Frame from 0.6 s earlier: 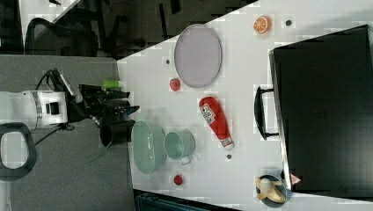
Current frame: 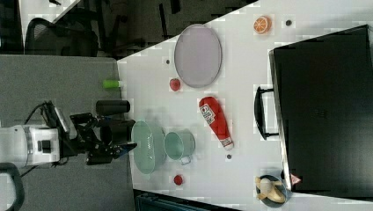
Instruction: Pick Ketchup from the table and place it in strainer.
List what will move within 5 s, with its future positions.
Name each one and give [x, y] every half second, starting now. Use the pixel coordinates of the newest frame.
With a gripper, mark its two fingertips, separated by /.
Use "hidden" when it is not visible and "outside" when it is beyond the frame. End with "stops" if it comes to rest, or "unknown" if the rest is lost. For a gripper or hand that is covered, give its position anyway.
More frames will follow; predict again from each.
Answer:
red ketchup bottle: [216, 121] [216, 121] [216, 121] [216, 121] [205, 117] [192, 113] [179, 109] [140, 116] [126, 129] [127, 145] [136, 145]
black robot gripper: [124, 122]/[137, 145] [166, 123]/[174, 133] [199, 122]/[205, 123] [208, 117]/[213, 117] [203, 115]/[208, 115] [195, 115]/[200, 115] [187, 115]/[192, 115] [150, 121]/[155, 120] [135, 133]/[140, 133] [133, 149]/[137, 149] [118, 138]/[126, 144]

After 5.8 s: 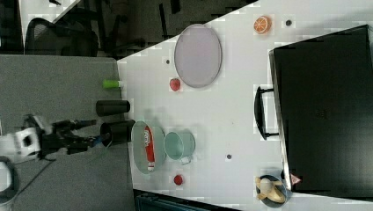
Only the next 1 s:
black robot gripper: [96, 122]/[110, 135] [122, 117]/[135, 139] [146, 112]/[159, 143]

